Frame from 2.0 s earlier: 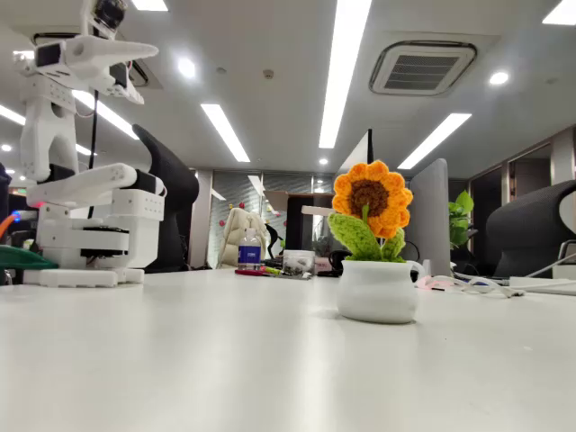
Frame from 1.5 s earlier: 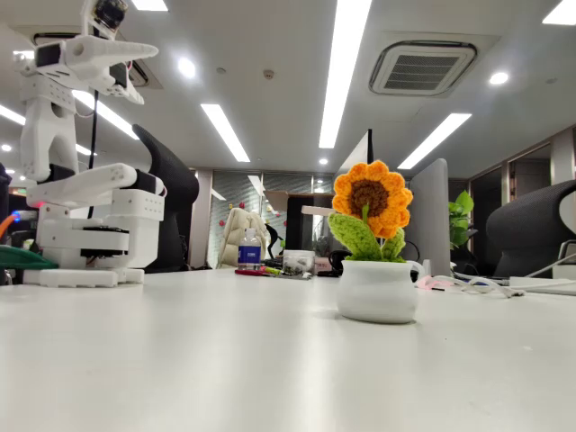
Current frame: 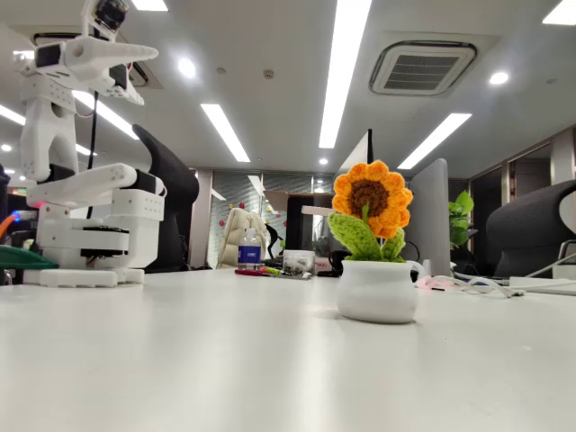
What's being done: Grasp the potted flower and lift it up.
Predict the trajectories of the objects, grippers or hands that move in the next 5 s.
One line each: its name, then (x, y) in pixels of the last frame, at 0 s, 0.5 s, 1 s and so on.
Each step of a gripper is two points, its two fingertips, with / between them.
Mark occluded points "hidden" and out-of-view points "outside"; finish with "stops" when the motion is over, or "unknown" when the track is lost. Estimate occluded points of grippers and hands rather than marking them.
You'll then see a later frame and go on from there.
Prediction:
gripper: (138, 57)/(187, 84) (138, 55)/(187, 84) (138, 54)/(189, 89) (147, 54)/(209, 93) (147, 59)/(216, 96) (172, 54)/(240, 88) (197, 63)/(269, 90) (219, 75)/(298, 100) (229, 108)/(314, 128) (242, 119)/(331, 137) (259, 137)/(348, 153)

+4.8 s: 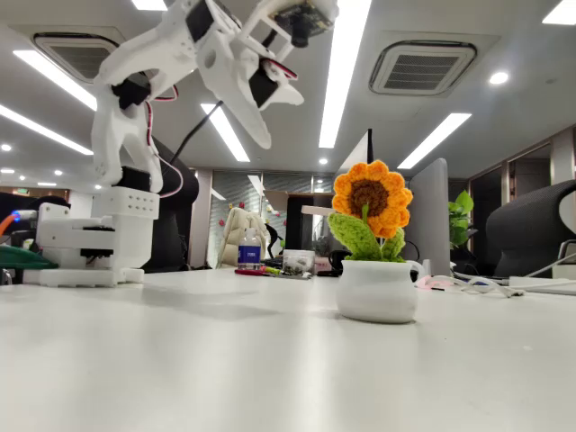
gripper: (256, 123)/(344, 140) (264, 148)/(356, 162) (291, 135)/(385, 152) (305, 146)/(398, 162) (318, 158)/(408, 171) (339, 175)/(418, 183) (336, 180)/(414, 187) (339, 182)/(413, 189) (339, 182)/(413, 189) (357, 205)/(408, 207) (358, 228)/(370, 228)

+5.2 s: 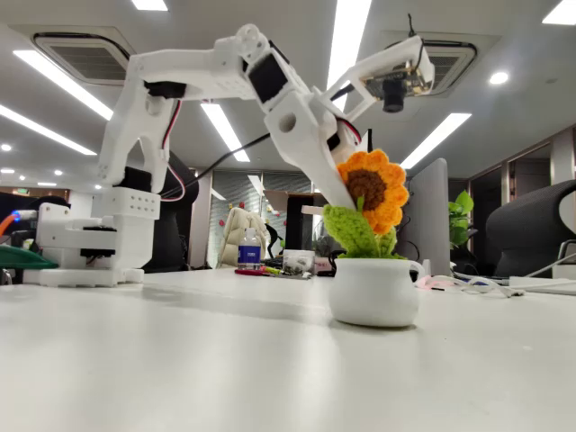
crochet sunflower in white pot: (373, 241) (373, 242) (370, 182) (305, 93) (220, 95) (189, 98) (183, 94) (181, 89) stops
gripper: (356, 226)/(357, 226) (357, 226)/(358, 226) (355, 175)/(356, 175) (293, 84)/(294, 85) (209, 88)/(211, 89) (178, 94)/(180, 94) (170, 90)/(171, 90) (167, 83)/(168, 83) stops

